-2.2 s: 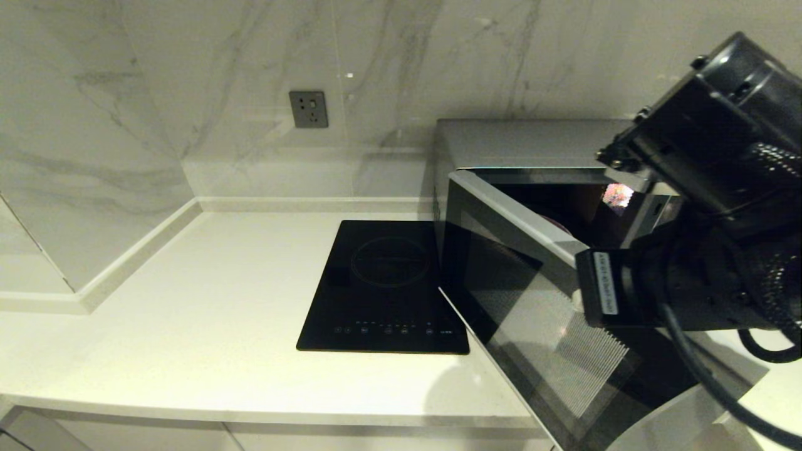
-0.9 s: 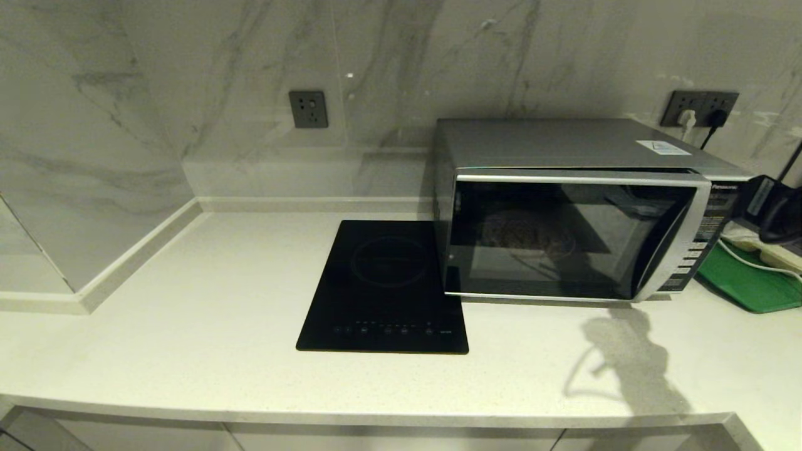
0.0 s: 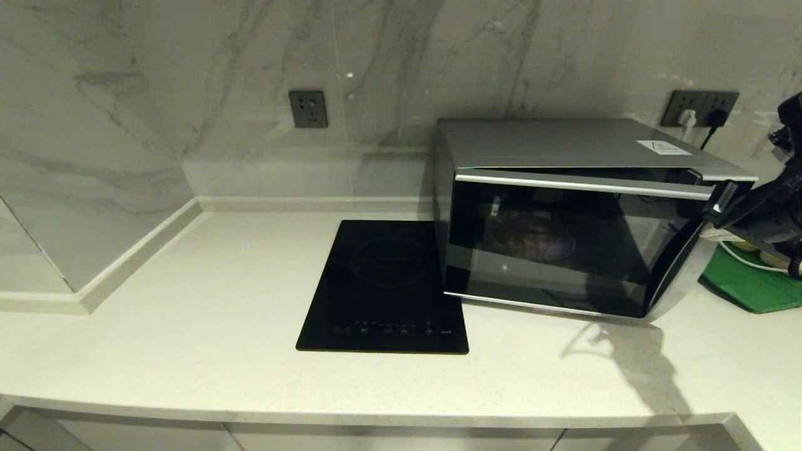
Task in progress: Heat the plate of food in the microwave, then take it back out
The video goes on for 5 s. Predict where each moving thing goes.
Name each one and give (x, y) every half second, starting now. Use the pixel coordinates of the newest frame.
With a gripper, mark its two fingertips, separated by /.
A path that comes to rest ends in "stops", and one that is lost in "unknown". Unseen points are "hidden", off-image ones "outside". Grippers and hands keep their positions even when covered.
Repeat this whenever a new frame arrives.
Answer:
microwave door: (574, 246) (570, 242) (565, 236) stops
robot's right gripper: (691, 227)/(692, 227) (688, 205)/(690, 206) (681, 197)/(683, 197) (677, 192)/(678, 193) (674, 192)/(675, 193) (664, 188)/(666, 189) (687, 195)/(688, 196) (770, 227)/(771, 228) (767, 294)/(768, 296) (730, 319)/(731, 320) (701, 309)/(701, 310)

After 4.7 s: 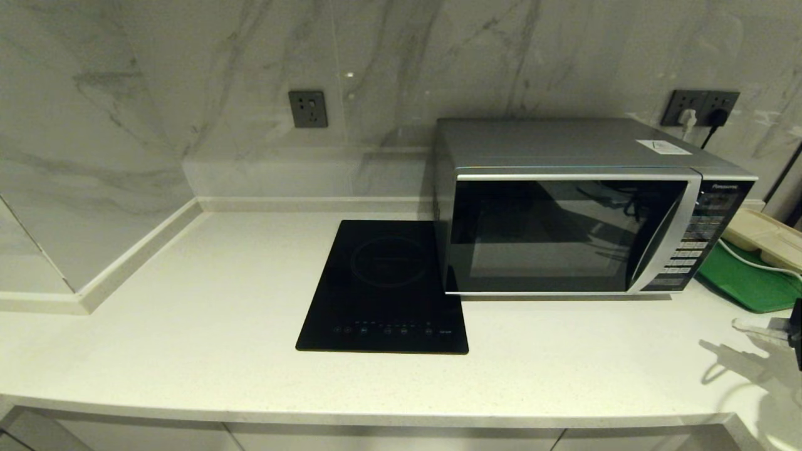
robot's right gripper: (720, 315)/(721, 316) (686, 299)/(686, 300) (673, 287)/(673, 288) (665, 282)/(665, 283) (657, 278)/(658, 278) (657, 279)/(657, 280) (671, 303)/(672, 304) (717, 259)/(718, 260) (715, 171)/(716, 173) outside outside

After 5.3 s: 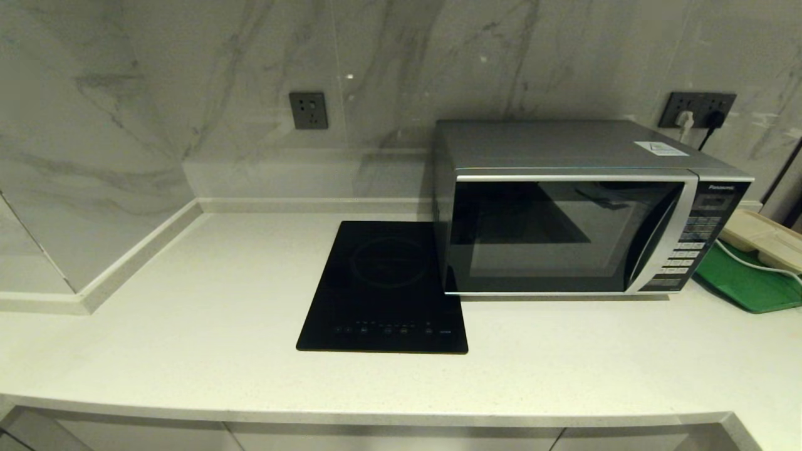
robot's right gripper: outside outside outside outside outside outside outside outside outside outside (700, 234)/(770, 228)

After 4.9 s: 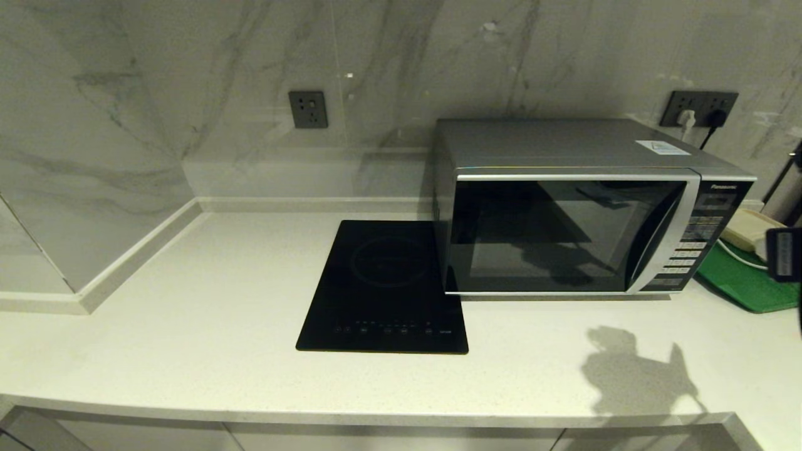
robot's right gripper: (738, 237)/outside (641, 244)/(706, 235) (630, 233)/(691, 228) (637, 236)/(698, 234) (641, 234)/(703, 236) (645, 235)/(708, 239) (648, 236)/(712, 245) (654, 244)/(719, 258) (659, 242)/(728, 258) (662, 243)/(733, 260) (671, 251)/(747, 268)

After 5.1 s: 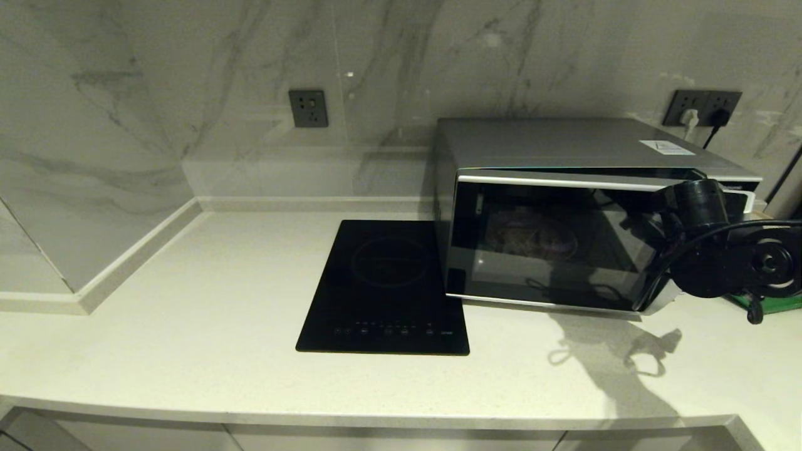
microwave door: (573, 242) (570, 242) (570, 242) (570, 242) (570, 242) (573, 245) (577, 249) (589, 266) (592, 281) (591, 294) (589, 306)
robot's right gripper: (668, 250)/(744, 268) (625, 247)/(704, 261) (650, 181)/(737, 198) (658, 159)/(699, 170) (664, 152)/(666, 153) (656, 167)/(657, 168) (663, 174)/(665, 175) (695, 196)/(697, 197) (729, 207)/(731, 207) (725, 241)/(727, 242) (697, 270)/(699, 270)

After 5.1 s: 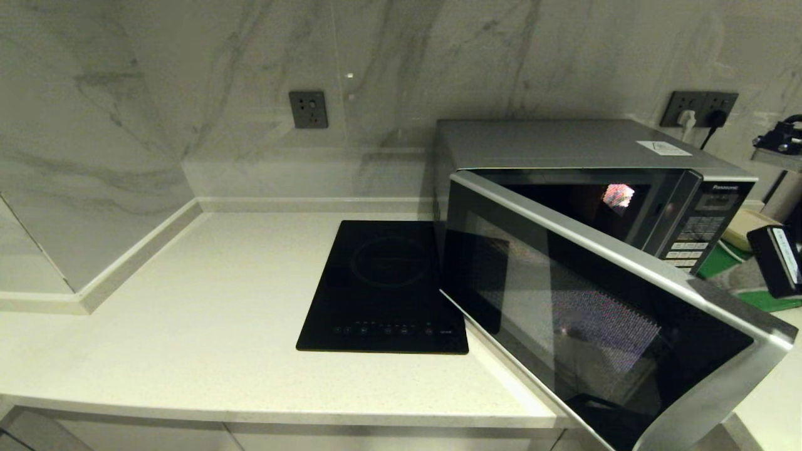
microwave door: (589, 309) (540, 327) (488, 328) (487, 328) (501, 330) (490, 328) stops
robot's right gripper: (692, 279)/(694, 279) (693, 318)/(695, 317) (681, 330)/(682, 330) (589, 303)/(590, 302) (532, 316)/(533, 315) (525, 326)/(527, 325) (543, 287)/(545, 288) (568, 251)/(570, 252) (556, 246)/(574, 261) (546, 240)/(576, 272) (540, 237)/(570, 274)

